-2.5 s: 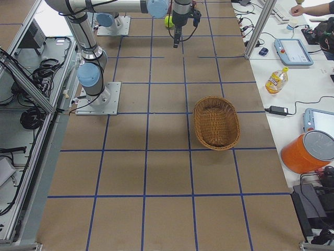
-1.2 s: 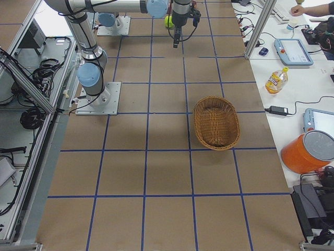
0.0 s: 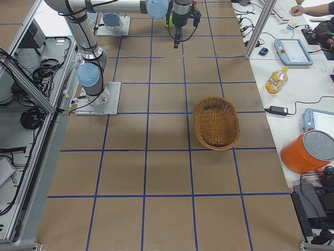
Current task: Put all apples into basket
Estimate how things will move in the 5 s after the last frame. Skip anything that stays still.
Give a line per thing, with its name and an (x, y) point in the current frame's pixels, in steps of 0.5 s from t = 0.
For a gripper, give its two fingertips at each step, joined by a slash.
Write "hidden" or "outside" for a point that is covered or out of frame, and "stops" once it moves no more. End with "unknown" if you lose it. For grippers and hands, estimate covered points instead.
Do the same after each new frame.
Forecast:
green apple: (169, 21) (171, 21) (173, 22) (179, 34) (183, 42) (185, 47) (186, 52) stops
robot's left gripper: (168, 16)/(168, 23) (170, 18)/(169, 24) (172, 18)/(173, 24) (175, 29)/(178, 33) (183, 42)/(187, 45) (184, 47)/(190, 51) (186, 35)/(193, 40) (182, 13)/(186, 19) outside/(176, 2) outside/(170, 4) (168, 1)/(167, 7)
robot's right gripper: (177, 37)/(176, 48) (177, 37)/(176, 48) (177, 37)/(176, 48) (177, 37)/(176, 48) (176, 38)/(175, 49) (175, 39)/(174, 49) (174, 41)/(172, 51) (180, 40)/(180, 50) (183, 39)/(186, 49) (185, 43)/(189, 52) (187, 45)/(192, 55)

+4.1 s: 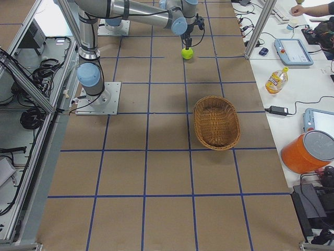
green apple: (187, 53) (187, 53) (187, 53) (187, 53) (187, 53) (187, 54) (197, 62) (206, 71) (210, 99) (214, 130) (214, 131)
red apple: hidden hidden hidden (168, 8) (168, 8) (171, 8) hidden hidden hidden (185, 53) (185, 53)
robot's left gripper: outside/(174, 1) outside/(169, 5) (169, 2)/(167, 7) (169, 5)/(167, 10) (170, 4)/(169, 9) (173, 5)/(172, 10) (174, 14)/(175, 19) (178, 27)/(182, 32) (181, 42)/(187, 46) (182, 47)/(189, 52) (184, 38)/(190, 44)
robot's right gripper: (184, 40)/(187, 49) (185, 44)/(190, 53) (187, 45)/(192, 54) (187, 45)/(192, 55) (186, 46)/(191, 55) (185, 47)/(189, 55) (190, 44)/(193, 52) (206, 64)/(208, 73) (212, 104)/(213, 114) (214, 123)/(216, 134) (215, 126)/(217, 138)

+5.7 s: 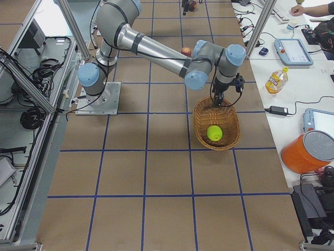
red apple: (186, 53) hidden hidden (186, 53) (186, 53) (186, 53) (188, 52) (196, 52) (209, 74) (218, 93) (216, 105)
robot's left gripper: (183, 8)/(184, 15) outside/(180, 1) outside/(184, 2) outside/(190, 5) (193, 2)/(190, 8) (192, 1)/(190, 7) (187, 6)/(186, 12) (185, 17)/(187, 23) (183, 34)/(187, 40) (178, 45)/(183, 51) (180, 49)/(186, 54)
robot's right gripper: (214, 94)/(214, 107) (205, 55)/(205, 66) (197, 42)/(195, 52) (193, 42)/(189, 50) (189, 47)/(186, 55) (188, 48)/(184, 56) (188, 49)/(185, 56) (198, 45)/(195, 52) (216, 62)/(214, 71) (219, 92)/(219, 102) (218, 108)/(219, 118)

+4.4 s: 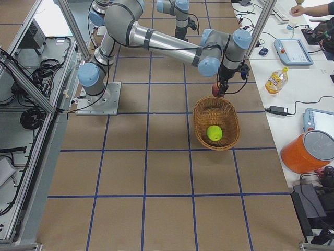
red apple: (218, 90) (216, 102) (214, 114) (212, 118) stops
robot's left gripper: (179, 43)/(184, 50) (179, 49)/(185, 54) (180, 46)/(187, 52) (179, 30)/(182, 37) (173, 9)/(173, 16) outside outside stops
robot's right gripper: (219, 85)/(219, 95) (218, 106)/(220, 116) (215, 111)/(216, 121) (210, 112)/(211, 123) (211, 106)/(213, 118) (214, 72)/(217, 84) (203, 44)/(208, 55) (193, 41)/(199, 50) (187, 44)/(194, 53) (183, 46)/(188, 55) (182, 47)/(187, 56)

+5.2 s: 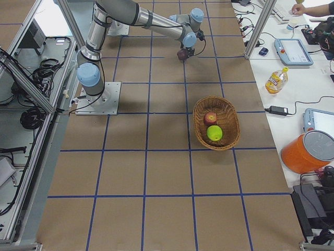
dark purple apple: (183, 54) (189, 55) (196, 55) (202, 69) (207, 86) (212, 102) (211, 106) stops
robot's right gripper: (182, 48)/(187, 57) (183, 50)/(188, 58) (193, 49)/(198, 57) (212, 60)/(215, 70) (216, 84)/(218, 94) (214, 98)/(216, 107) (213, 98)/(215, 109) (209, 87)/(211, 99) (201, 58)/(201, 69) (186, 37)/(185, 48) (178, 35)/(177, 45)

